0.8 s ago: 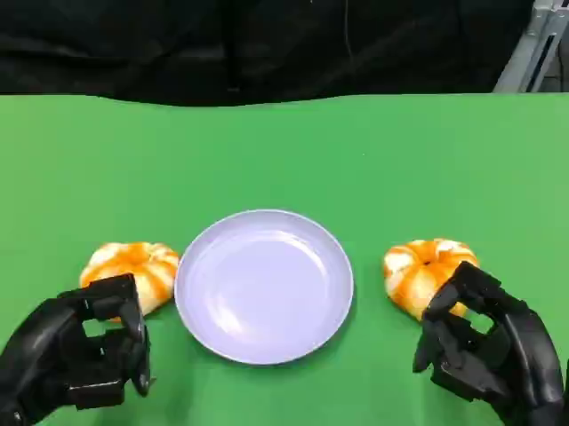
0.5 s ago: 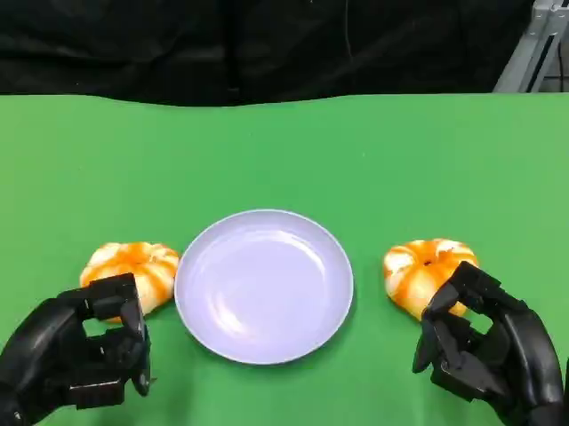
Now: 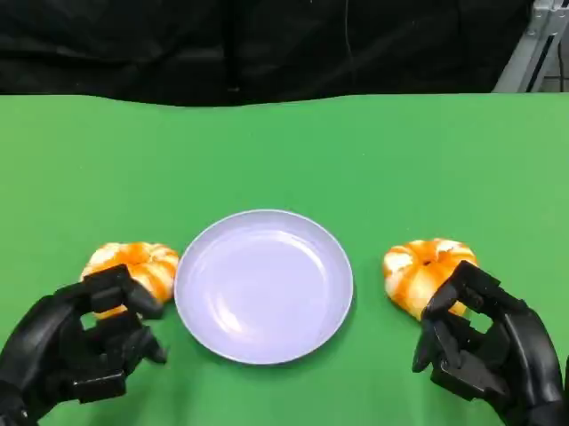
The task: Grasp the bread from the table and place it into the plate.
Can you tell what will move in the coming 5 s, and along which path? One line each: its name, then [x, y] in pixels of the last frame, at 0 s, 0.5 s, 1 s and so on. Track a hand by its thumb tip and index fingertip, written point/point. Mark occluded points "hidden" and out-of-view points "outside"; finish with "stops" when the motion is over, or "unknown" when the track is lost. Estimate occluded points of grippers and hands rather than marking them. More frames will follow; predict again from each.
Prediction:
orange and white bread roll: [130, 281] [130, 281] [130, 281] [131, 281] [138, 275] [150, 250] [162, 225] [185, 220] [227, 247] [268, 273] [274, 258]
left robot hand: [164, 359]/[160, 313] [145, 319]/[132, 233] [139, 320]/[138, 241] [135, 320]/[144, 249] [138, 309]/[150, 248] [149, 286]/[160, 227] [160, 263]/[170, 205] [180, 259]/[194, 204] [216, 286]/[237, 232] [252, 312]/[281, 260] [263, 318]/[286, 241]

